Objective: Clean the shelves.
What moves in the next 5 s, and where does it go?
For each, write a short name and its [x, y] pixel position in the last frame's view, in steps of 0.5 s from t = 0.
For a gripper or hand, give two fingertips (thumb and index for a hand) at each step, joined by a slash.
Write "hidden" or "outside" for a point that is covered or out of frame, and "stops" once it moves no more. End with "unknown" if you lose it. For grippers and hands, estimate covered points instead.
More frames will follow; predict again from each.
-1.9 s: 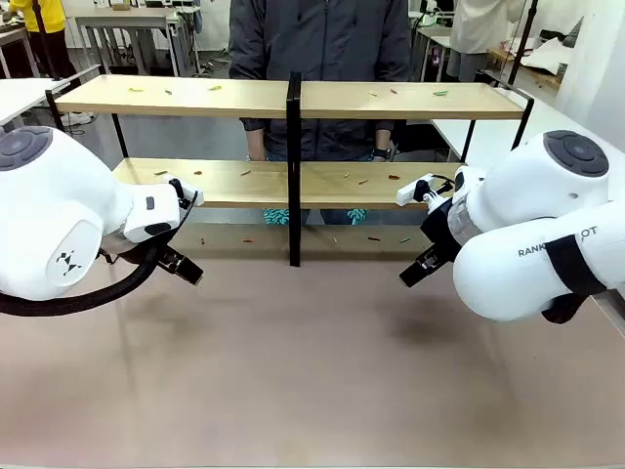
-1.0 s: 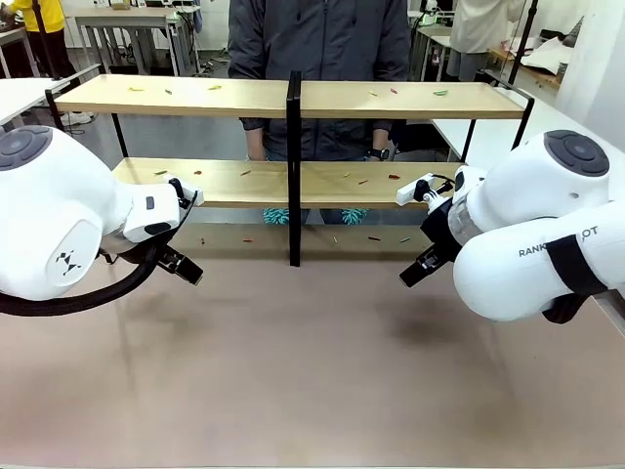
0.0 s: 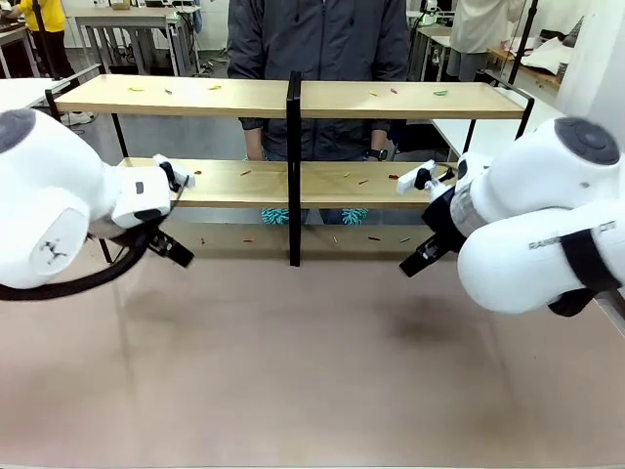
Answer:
turquoise microfiber duster: [356, 205] [344, 198] [332, 191] [327, 131] [324, 58] [330, 12] [349, 5] [365, 0] [372, 0] [391, 0] [402, 6]
hand on the right: [361, 187]/[366, 198] [354, 173]/[358, 186] [346, 159]/[350, 173] [339, 105]/[338, 119] [332, 40]/[324, 53] [335, 1]/[324, 11] [356, 0]/[347, 5] [373, 0]/[365, 0] [369, 0]/[362, 3] [372, 1]/[363, 10] [376, 12]/[366, 19]
robot's left gripper: [185, 256]/[150, 232] [125, 94]/[66, 48] [115, 86]/[54, 35] [126, 56]/[61, 20] [128, 54]/[57, 28] [156, 95]/[87, 67] [165, 107]/[99, 79] stops
robot's right gripper: [437, 236]/[404, 260] [548, 95]/[497, 134] [554, 92]/[503, 132] [556, 67]/[499, 99] [562, 57]/[503, 86] [570, 60]/[510, 88] [573, 63]/[512, 91] [570, 60]/[509, 86] [572, 38]/[503, 58] [580, 42]/[505, 49] [579, 51]/[505, 57]

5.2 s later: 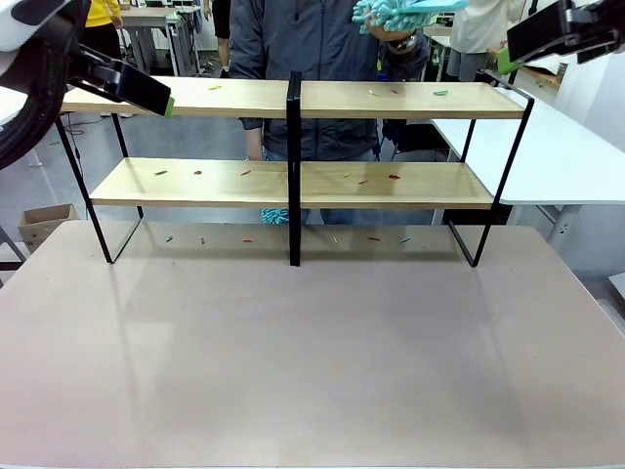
turquoise microfiber duster: [406, 8] [407, 12] [408, 14] [408, 14] [409, 15] [410, 17] [412, 20] [414, 23] [453, 22] [517, 18] [581, 15]
turquoise microfiber duster: [271, 206] [272, 206] [272, 206] [272, 206] [272, 206] [273, 206] [274, 206] [274, 206] [278, 206] [285, 207] [292, 207]
hand on the left: [266, 186]/[261, 196] [266, 186]/[261, 196] [266, 186]/[261, 196] [266, 186]/[261, 196] [266, 186]/[261, 196] [266, 186]/[261, 196] [267, 186]/[262, 196] [268, 186]/[263, 196] [273, 188]/[268, 200] [280, 192]/[274, 205] [287, 195]/[280, 210]
hand on the right: [377, 17]/[367, 22] [380, 20]/[370, 24] [381, 21]/[370, 25] [381, 21]/[371, 25] [382, 23]/[372, 27] [383, 24]/[373, 28] [384, 26]/[374, 29] [385, 27]/[375, 31] [389, 65]/[383, 71] [395, 128]/[395, 138] [401, 191]/[406, 205]
robot's right gripper: [577, 54]/[503, 60] [577, 55]/[503, 61] [575, 73]/[515, 56] [574, 86]/[534, 42] [505, 34]/outside [442, 68]/[439, 9] [439, 52]/[436, 8] [432, 50]/[429, 20] [429, 44]/[428, 36] [449, 45]/[447, 37] outside

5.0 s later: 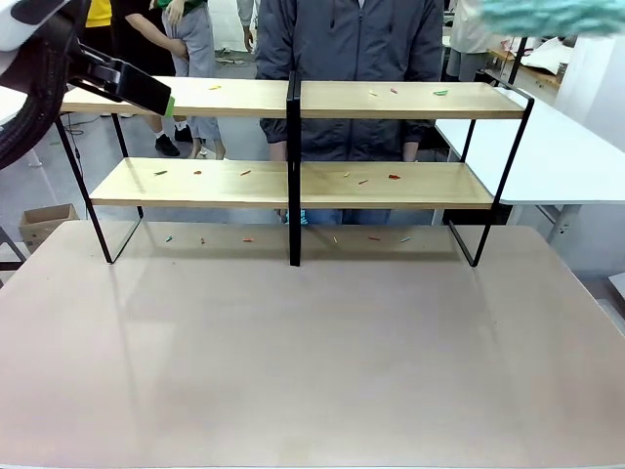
turquoise microfiber duster: [581, 15] hidden hidden hidden hidden [611, 229] [582, 282] [525, 299] [494, 277] [472, 272] [425, 274]
turquoise microfiber duster: [292, 207] [301, 198] [311, 190] [324, 183] [346, 173] [343, 113] [330, 39] [357, 54] [405, 59] [442, 64] [463, 68]
magenta paper scrap: [394, 91] [394, 91] [394, 91] [394, 91] [394, 91] [394, 91] [394, 91] [396, 93] [429, 100] [465, 105] hidden
green paper scrap: [440, 93] [440, 93] [440, 93] [440, 93] [440, 93] [440, 93] [440, 93] [440, 93] [451, 94] [467, 95] hidden
hand on the left: [287, 195]/[280, 210] [293, 181]/[288, 195] [300, 166]/[295, 180] [311, 156]/[306, 169] [333, 154]/[324, 165] [318, 103]/[313, 112] [325, 35]/[319, 47] [361, 22]/[351, 34] [398, 24]/[389, 42] [429, 29]/[417, 49] [447, 34]/[433, 54]
hand on the right: [401, 191]/[406, 205] [381, 194]/[383, 209] [360, 197]/[360, 213] [348, 194]/[346, 210] [373, 173]/[374, 186] [400, 177]/[403, 192] [420, 186]/[423, 200] stops
robot's right gripper: outside outside outside outside outside outside outside [611, 324]/[607, 325] [568, 305]/[564, 305] [530, 288]/[526, 289] [474, 296]/[470, 298]

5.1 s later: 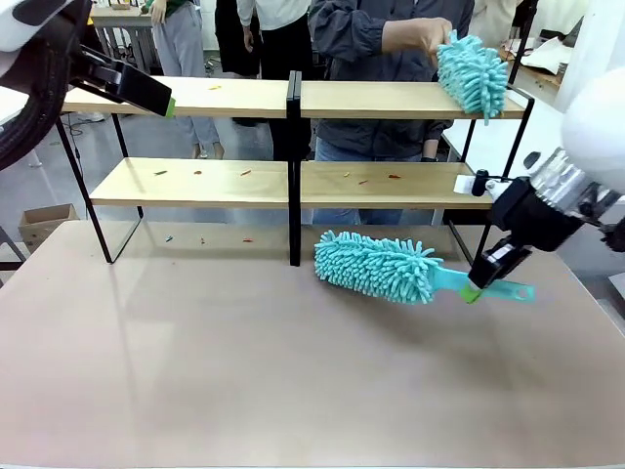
turquoise microfiber duster: [415, 275] [394, 268] [396, 260] [414, 253] [458, 249] [476, 253] [527, 259] [588, 163] [593, 112] [562, 198] [524, 298]
turquoise microfiber duster: [467, 68] [484, 67] [386, 150] [309, 202] [284, 205] hidden [295, 203] [299, 202] [308, 201] [296, 135] [263, 48]
pale green paper scrap: hidden [404, 239] hidden hidden hidden hidden hidden [445, 238] stops
hand on the left: [450, 35]/[436, 55] [448, 41]/[437, 61] [370, 121]/[361, 136] [308, 173]/[301, 185] [284, 193]/[276, 203] [280, 212]/[271, 222] [285, 196]/[279, 213] [294, 180]/[288, 195] [306, 173]/[300, 185] [284, 112]/[278, 126] [239, 30]/[233, 46]
hand on the right: [420, 188]/[423, 201] [421, 189]/[423, 204] [418, 193]/[417, 208] [411, 193]/[411, 209] [401, 200]/[405, 213] [397, 212]/[403, 222] [393, 199]/[397, 210] [398, 193]/[399, 208] [405, 188]/[407, 203] [392, 181]/[394, 196] [373, 178]/[375, 193]
robot's right gripper: [466, 295]/[462, 296] [436, 293]/[432, 294] [424, 297]/[420, 297] [441, 285]/[436, 285] [497, 260]/[490, 260] [509, 275]/[502, 276] [581, 302]/[576, 301] outside outside outside outside

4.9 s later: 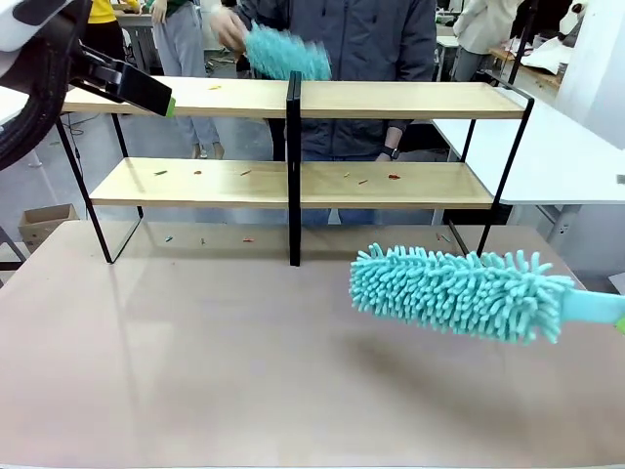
turquoise microfiber duster: [527, 300] [509, 290] [497, 270] [486, 270] [472, 260] [468, 252] [469, 250] [476, 252] [462, 249] [459, 258] [504, 287]
turquoise microfiber duster: [273, 49] [223, 46] [152, 43] [99, 81] [91, 51] [172, 68] [291, 146] [297, 199] [278, 204] hidden hidden
yellow paper scrap: [215, 88] [215, 88] hidden hidden [123, 285] stops
hand on the left: [247, 34]/[241, 50] [209, 14]/[198, 29] [147, 8]/[132, 19] [110, 26]/[95, 31] [111, 21]/[95, 20] [182, 58]/[172, 60] [277, 132]/[269, 140] [287, 173]/[280, 184] [277, 188]/[273, 202] [272, 205]/[267, 218] [271, 211]/[264, 223]
hand on the right: [371, 177]/[373, 192] [379, 181]/[381, 195] [372, 181]/[374, 195] [373, 179]/[376, 194] [378, 179]/[381, 193] [387, 180]/[390, 194] [396, 181]/[399, 196] [392, 184]/[395, 199] [385, 188]/[388, 203] [384, 204]/[389, 215] [387, 212]/[392, 223]
robot's right gripper: outside [598, 315]/[596, 317] [556, 291]/[552, 292] [533, 294]/[528, 295] [516, 282]/[511, 282] [491, 273]/[485, 272] [494, 279]/[488, 279] [506, 280]/[499, 281] [490, 278]/[484, 279] [475, 276]/[469, 277] [564, 314]/[560, 314]

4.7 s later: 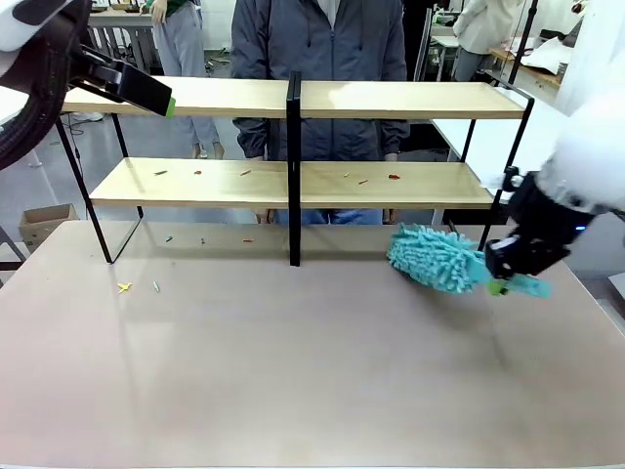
turquoise microfiber duster: [462, 266] [532, 301] [598, 114] [623, 54] [623, 64] [623, 64] [610, 151] [523, 279] [446, 298] [376, 291] [312, 273]
turquoise microfiber duster: hidden hidden [288, 197] [313, 150] [327, 131] [370, 145] [434, 155] [456, 149] [404, 165] [336, 187] [281, 204]
thin red paper scrap: [363, 182] [363, 182] [363, 182] [363, 182] [363, 182] hidden [458, 200] hidden hidden hidden [486, 250]
hand on the left: [270, 211]/[264, 223] [271, 211]/[265, 223] [281, 176]/[274, 189] [299, 115]/[291, 127] [329, 85]/[317, 98] [369, 98]/[359, 116] [403, 110]/[395, 128] [418, 121]/[409, 132] [378, 142]/[369, 152] [325, 165]/[317, 176] [281, 185]/[274, 197]
hand on the right: [385, 213]/[391, 223] [389, 212]/[394, 223] [390, 195]/[394, 209] [398, 186]/[402, 200] [402, 181]/[404, 196] [402, 178]/[404, 193] [403, 178]/[406, 192] [405, 180]/[408, 195] [402, 186]/[403, 201] [397, 192]/[396, 207] [393, 197]/[392, 213]
robot's right gripper: [497, 288]/[490, 288] outside outside outside outside outside outside [621, 324]/outside [580, 332]/[583, 339] [399, 293]/[397, 298] [382, 294]/[379, 299]

